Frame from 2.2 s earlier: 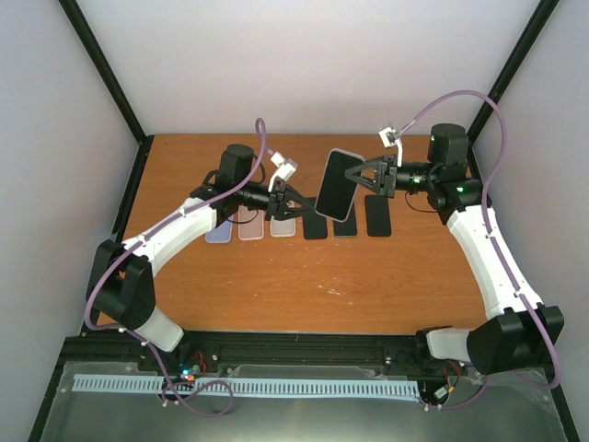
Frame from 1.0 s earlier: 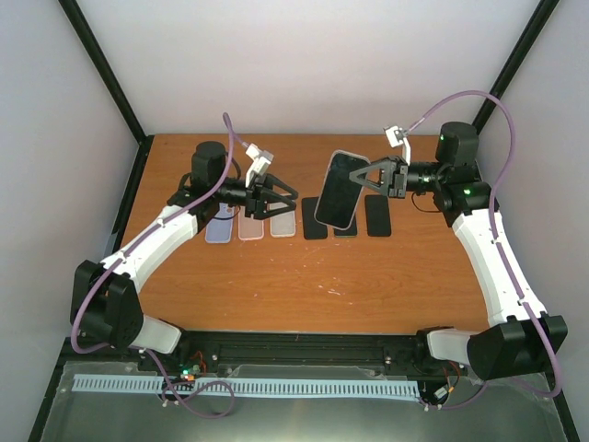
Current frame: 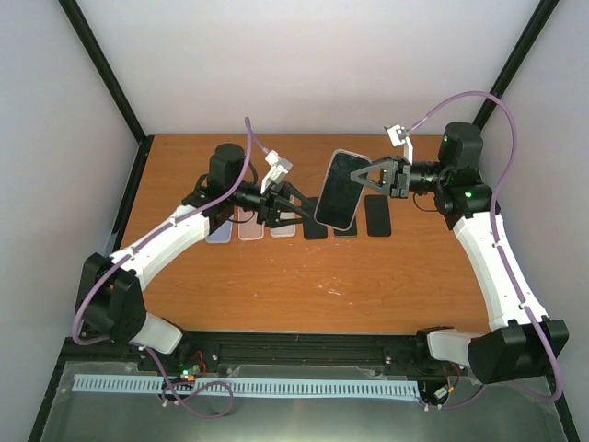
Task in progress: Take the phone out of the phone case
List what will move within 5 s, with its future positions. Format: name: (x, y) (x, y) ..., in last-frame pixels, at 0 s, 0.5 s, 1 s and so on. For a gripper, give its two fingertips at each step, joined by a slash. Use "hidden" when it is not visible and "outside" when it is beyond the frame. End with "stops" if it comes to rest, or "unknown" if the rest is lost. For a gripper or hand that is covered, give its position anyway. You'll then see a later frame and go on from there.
black smartphone: (342, 190) (342, 191) (341, 192) (341, 192) (341, 190) (339, 192) (326, 203) (320, 210) (317, 197) (314, 188) (314, 187)
clear phone case with white ring: (342, 190) (342, 191) (341, 192) (342, 192) (342, 190) (339, 191) (327, 201) (320, 207) (317, 196) (314, 189) (314, 188)
robot's left gripper: (314, 209)/(309, 220) (317, 209)/(312, 219) (318, 210)/(312, 220) (318, 209)/(313, 218) (319, 205)/(318, 212) (318, 206)/(316, 211) (317, 203)/(314, 208) (316, 208)/(314, 209) (311, 196)/(311, 196) (308, 189)/(308, 188) (309, 192)/(310, 191)
robot's right gripper: (351, 175)/(351, 174) (351, 176)/(350, 175) (350, 177)/(350, 176) (350, 178)/(349, 177) (349, 176)/(349, 175) (344, 179)/(344, 178) (332, 191)/(331, 190) (324, 196)/(324, 196) (327, 186)/(327, 184) (332, 188)/(344, 173) (325, 211)/(337, 191)

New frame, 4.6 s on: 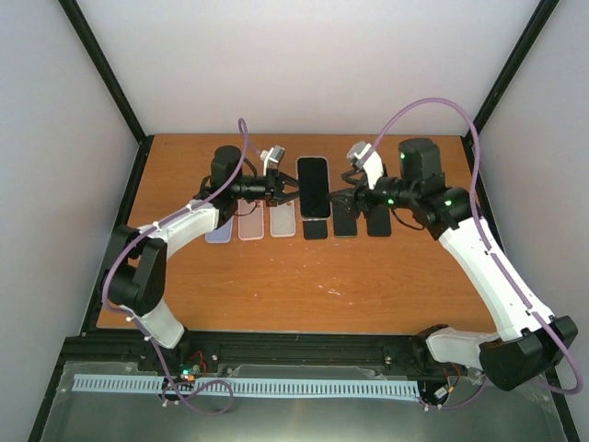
robot's right gripper: (329, 196)/(342, 178) (323, 214)/(335, 193) (313, 219)/(323, 196) (312, 218)/(323, 193) (311, 213)/(322, 188) (314, 212)/(325, 188) (313, 221)/(322, 196) (315, 216)/(325, 192) (314, 214)/(324, 190) (315, 209)/(323, 186) (315, 207)/(322, 184)

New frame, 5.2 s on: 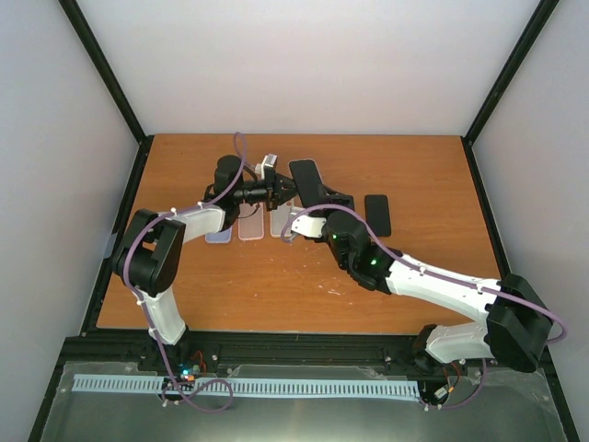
black smartphone: (307, 183) (307, 183) (307, 183) (313, 187) (317, 190) (317, 190) (318, 191) (318, 191) (317, 191) (313, 191) (311, 186)
clear phone case with white ring: (308, 183) (308, 183) (308, 183) (313, 187) (317, 190) (317, 190) (318, 191) (318, 191) (318, 191) (313, 193) (307, 191)
robot's left gripper: (306, 190)/(306, 188) (306, 189)/(306, 188) (306, 189)/(306, 187) (314, 199)/(314, 197) (314, 197)/(314, 196) (315, 198)/(315, 197) (314, 198)/(314, 197) (314, 199)/(315, 197) (313, 197)/(313, 196) (308, 197)/(309, 196) (305, 196)/(306, 194)
robot's right gripper: (314, 207)/(321, 185) (314, 206)/(322, 184) (312, 207)/(319, 185) (302, 207)/(309, 186) (307, 204)/(314, 185) (310, 205)/(317, 186) (316, 206)/(324, 186) (318, 206)/(325, 188) (320, 199)/(321, 197) (317, 196)/(318, 194) (316, 193)/(317, 191)

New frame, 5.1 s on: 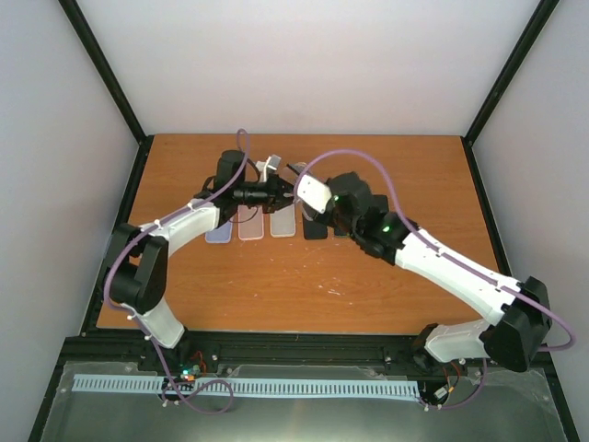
black smartphone: (311, 184) (337, 159) (338, 170) (338, 173) (338, 174) (339, 174) (339, 174) (340, 171) (339, 165) (323, 158) (297, 159)
clear phone case with white ring: (306, 190) (276, 185) (219, 172) (192, 207) (189, 219) stops
robot's left gripper: (302, 194)/(303, 193) (273, 190)/(275, 189) (217, 180)/(218, 180) (188, 210)/(189, 211) (184, 229)/(185, 229) (180, 228)/(182, 228) (176, 226)/(182, 226) (158, 205)/(175, 208) (167, 136)/(187, 139) (206, 124)/(213, 120) (259, 155)/(262, 147)
robot's right gripper: (317, 186)/(318, 184) (340, 160)/(342, 158) (341, 172)/(343, 170) (342, 175)/(343, 173) (343, 177)/(344, 175) (344, 176)/(345, 174) (344, 176)/(345, 174) (344, 175)/(346, 173) (346, 166)/(347, 164) (330, 161)/(331, 159) (297, 177)/(297, 176)

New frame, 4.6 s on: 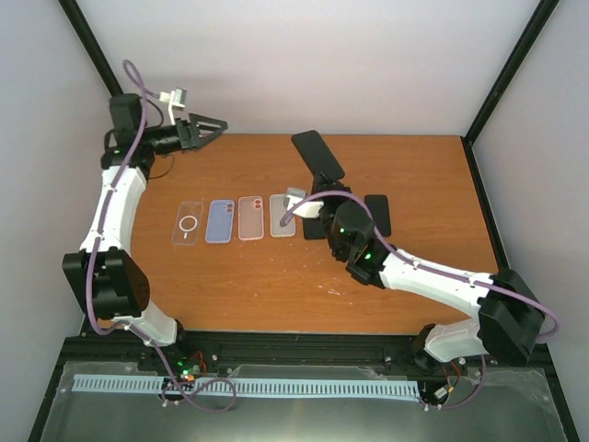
black smartphone: (318, 157) (293, 160) (287, 166) (283, 168) (275, 160) (271, 158) (282, 169) (306, 187) (316, 193) (322, 195) (358, 190)
robot's left gripper: (222, 132)/(227, 126) (263, 158)/(265, 150) (266, 158)/(266, 153) (267, 157)/(267, 156) (253, 142)/(253, 141) (245, 141)/(246, 141) (260, 149)/(260, 149) (294, 169)/(294, 170) (305, 174)/(304, 175) (309, 173)/(307, 176) (309, 157)/(309, 172)
robot's right gripper: (318, 169)/(319, 168) (294, 178)/(294, 177) (286, 184)/(286, 183) (285, 191)/(285, 185) (296, 196)/(300, 179) (313, 185)/(329, 156) (327, 192)/(351, 163) (328, 195)/(346, 178) (325, 198)/(331, 192) (329, 196)/(330, 195) (364, 187)/(365, 186)

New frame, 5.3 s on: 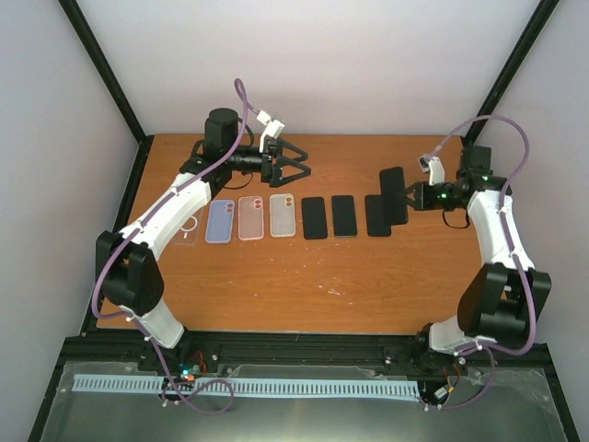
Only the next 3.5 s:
black smartphone: (394, 196) (415, 207) (412, 208) (411, 211) stops
robot's left gripper: (308, 157)/(310, 172) (308, 157)/(310, 172) (308, 158)/(310, 173) (308, 158)/(310, 173) (304, 158)/(309, 171) (259, 150)/(275, 154) (199, 155)/(223, 156) (195, 184)/(221, 188)
robot's right gripper: (399, 196)/(400, 196) (419, 205)/(420, 206) (417, 206)/(418, 206) (414, 208)/(417, 210) (413, 209)/(428, 215) (421, 186)/(445, 191) (404, 177)/(431, 173) (391, 207)/(418, 200)

